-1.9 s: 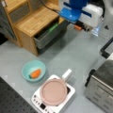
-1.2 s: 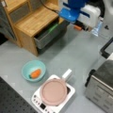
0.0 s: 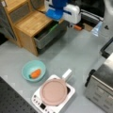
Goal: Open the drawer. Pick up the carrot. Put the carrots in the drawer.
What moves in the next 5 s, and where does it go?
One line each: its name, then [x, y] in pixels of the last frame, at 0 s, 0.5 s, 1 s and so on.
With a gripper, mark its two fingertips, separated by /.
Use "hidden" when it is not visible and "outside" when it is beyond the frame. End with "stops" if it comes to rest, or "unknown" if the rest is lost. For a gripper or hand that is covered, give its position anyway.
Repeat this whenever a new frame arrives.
gray drawer: [50, 32] [50, 32] [50, 32] [50, 32] [50, 32] [50, 33] [52, 33] [53, 34] [54, 35] [56, 35] [56, 36]
green toy vegetable: [53, 28] [53, 28] [53, 28] [53, 28] [53, 28] [54, 29] [56, 30] [58, 32] [60, 33] [62, 34] [63, 35]
gripper: [58, 21]/[69, 26] [55, 23]/[67, 28] [55, 25]/[66, 31] [54, 29]/[64, 34] [54, 30]/[65, 35] [55, 32]/[66, 38] [59, 35]/[70, 40] [61, 36]/[73, 42] [62, 36]/[74, 42] [64, 36]/[76, 42] [65, 37]/[77, 43]

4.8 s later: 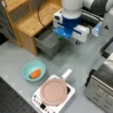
gripper: [65, 37]/[77, 43] [65, 37]/[77, 43] [64, 36]/[76, 42] [64, 34]/[75, 40] [64, 32]/[76, 38] [62, 32]/[74, 39] [54, 38]/[66, 45] [45, 42]/[57, 50] [40, 46]/[52, 53] [36, 49]/[47, 57] [34, 52]/[45, 60]

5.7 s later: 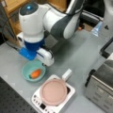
gripper: [33, 56]/[44, 64] [34, 59]/[44, 67] [33, 61]/[43, 69] [31, 64]/[41, 72] [29, 64]/[40, 72] [29, 65]/[39, 73] [28, 67]/[38, 74] [28, 67]/[38, 75] [28, 68]/[38, 76] stops

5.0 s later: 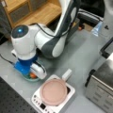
orange toy carrot: [34, 74] [34, 74] [34, 75] [34, 76] [33, 75] [33, 73] [33, 70] [34, 66] [38, 63] [41, 60] [44, 59]
gripper: [28, 68]/[38, 76] [28, 69]/[38, 76] [27, 69]/[37, 77] [32, 74]/[37, 77] [32, 74]/[37, 78] [31, 72]/[36, 76] [31, 68]/[36, 72] [32, 64]/[37, 68] [36, 60]/[41, 64] [39, 58]/[45, 61] [40, 57]/[47, 59]

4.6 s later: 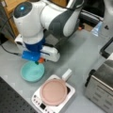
orange toy carrot: [42, 60] [45, 58] [51, 56] [51, 52] [49, 48] [50, 42] [56, 38] [59, 39] [59, 37] [59, 34] [61, 34]
gripper: [39, 58]/[45, 60] [41, 57]/[48, 58] [46, 55]/[54, 54] [48, 52]/[55, 51] [42, 48]/[50, 46] [45, 41]/[53, 39] [52, 38]/[59, 36] [55, 40]/[61, 37] [56, 39]/[61, 36] [57, 36]/[62, 33] [58, 37]/[63, 34]

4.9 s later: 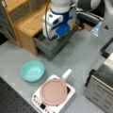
orange toy carrot: [61, 34] [59, 33] [57, 31] [55, 30] [55, 30] [56, 32] [56, 33] stops
gripper: [58, 37]/[63, 34] [56, 37]/[61, 34] [53, 33]/[58, 30] [53, 32]/[57, 29] [53, 32]/[57, 30] [52, 32]/[58, 28] [51, 33]/[61, 27] [52, 32]/[62, 27] [54, 31]/[64, 25] [58, 29]/[70, 24] [64, 25]/[78, 21]

